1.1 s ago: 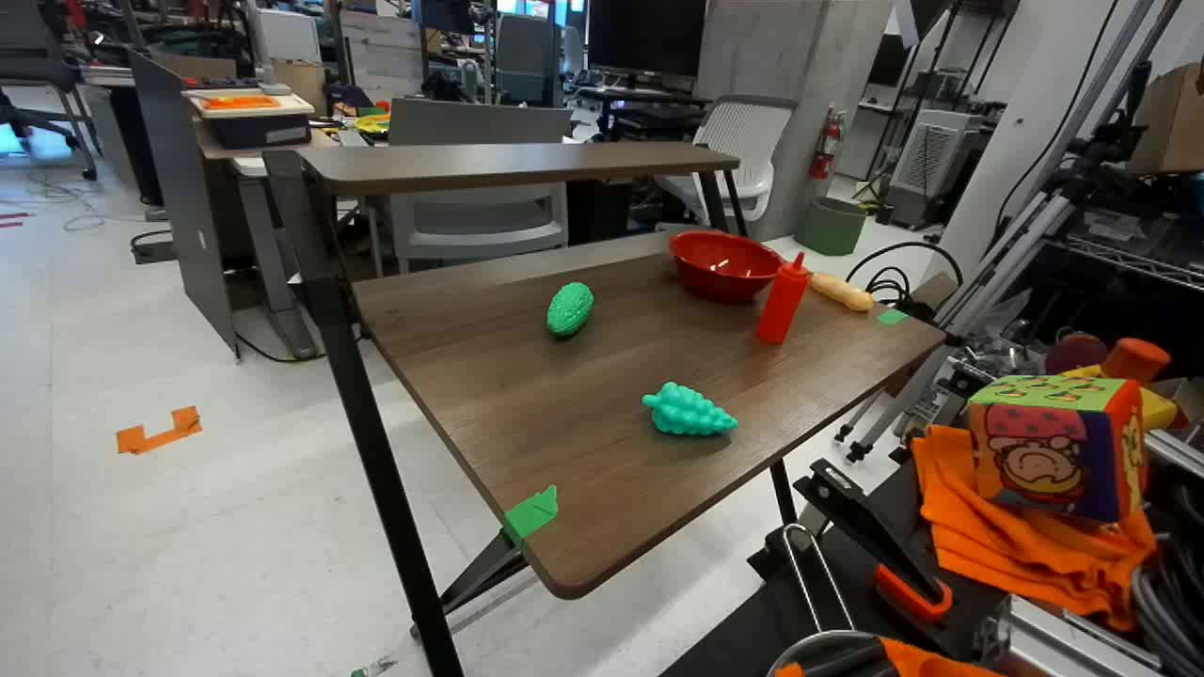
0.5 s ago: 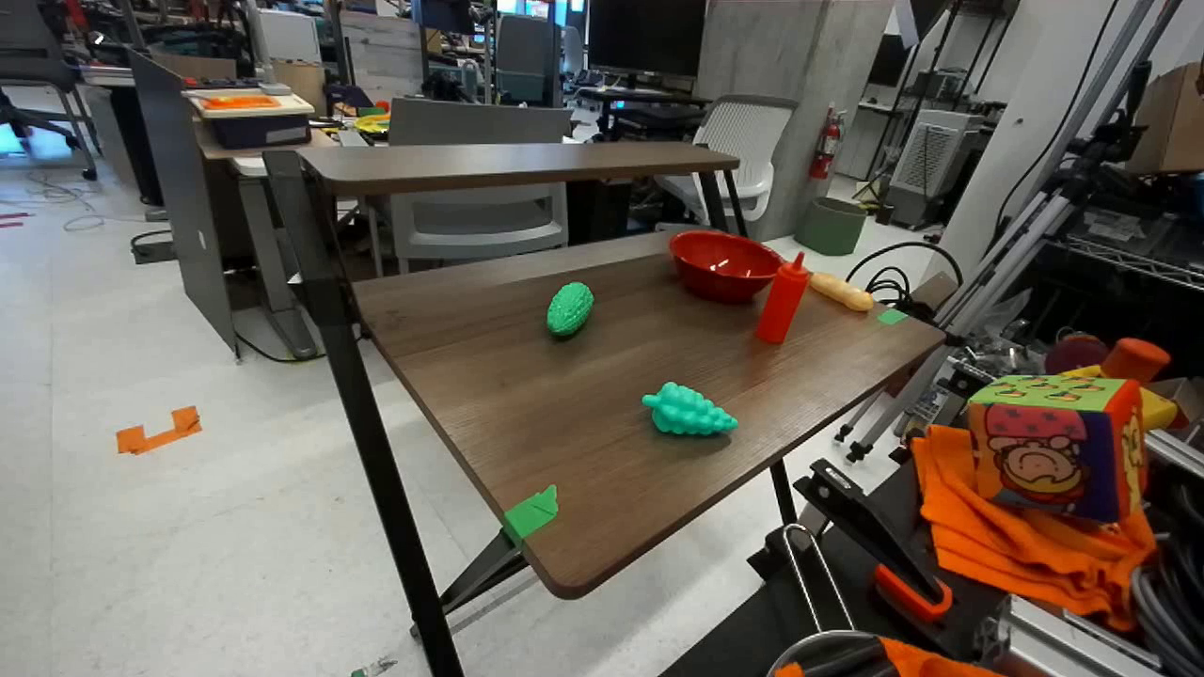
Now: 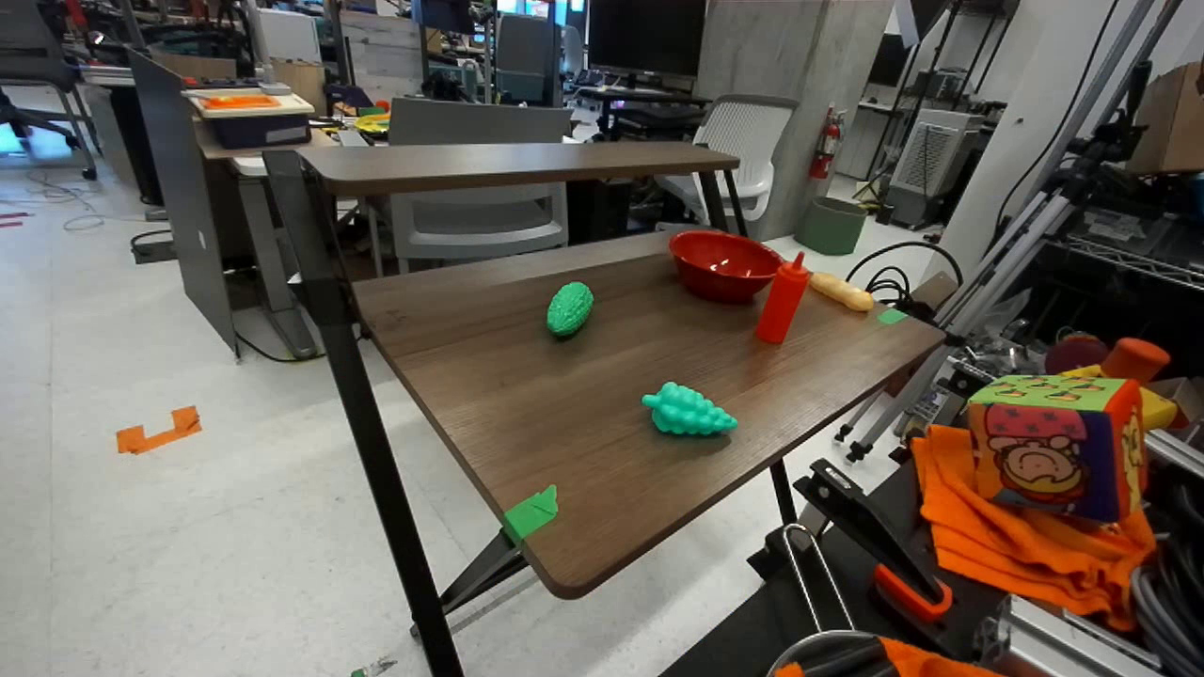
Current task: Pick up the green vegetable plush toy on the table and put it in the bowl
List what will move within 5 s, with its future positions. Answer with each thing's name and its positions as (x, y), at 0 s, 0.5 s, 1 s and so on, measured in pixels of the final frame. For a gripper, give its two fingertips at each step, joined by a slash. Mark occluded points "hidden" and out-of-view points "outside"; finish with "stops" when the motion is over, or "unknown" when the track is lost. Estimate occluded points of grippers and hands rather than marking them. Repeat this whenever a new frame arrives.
green vegetable plush toy: (570, 308) (570, 308) (570, 308) (570, 308) (570, 308) (570, 308) (562, 302) (580, 221) (681, 133) (751, 157) (745, 211)
gripper: outside (933, 12)/outside (768, 103)/(678, 84) (683, 197)/(593, 189) (631, 278)/(546, 278) (605, 310)/(527, 315) (585, 310)/(544, 314) (592, 222)/(553, 228) (712, 128)/(682, 133) (777, 157)/(753, 166) (762, 207)/(742, 219)

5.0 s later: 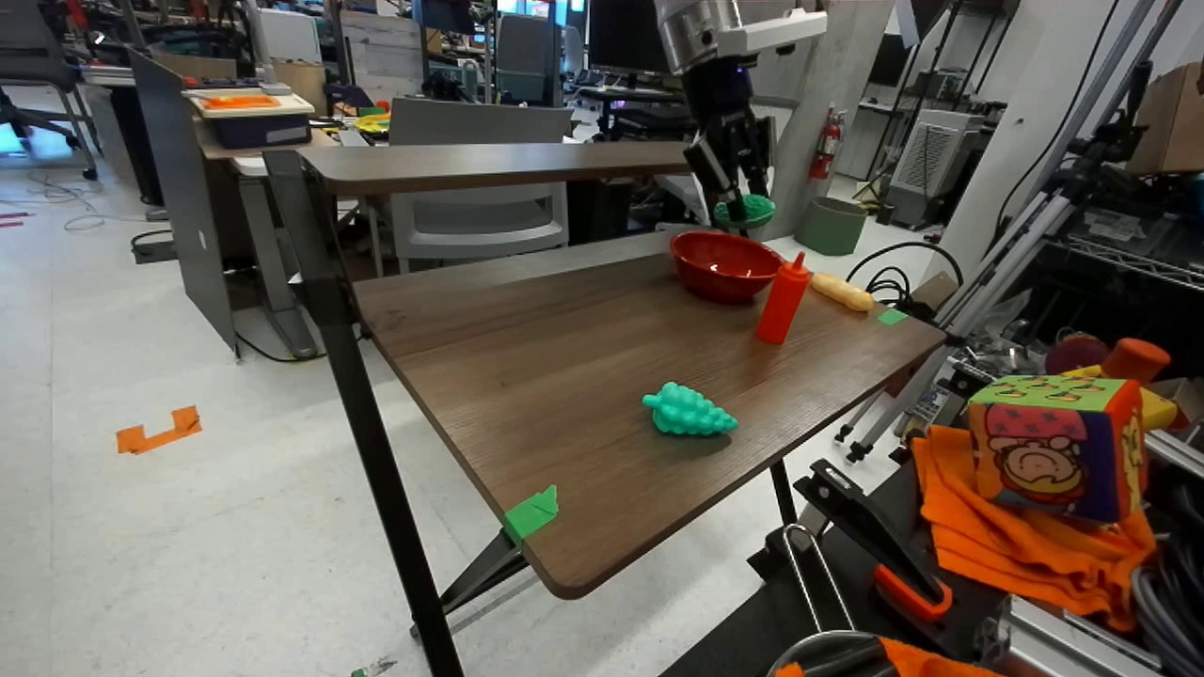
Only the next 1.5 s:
green vegetable plush toy: (745, 211) (753, 240) (738, 261) (716, 267)
gripper: (762, 207)/(742, 219) (769, 242)/(751, 254) (780, 252)/(758, 269) (770, 213)/(735, 236)

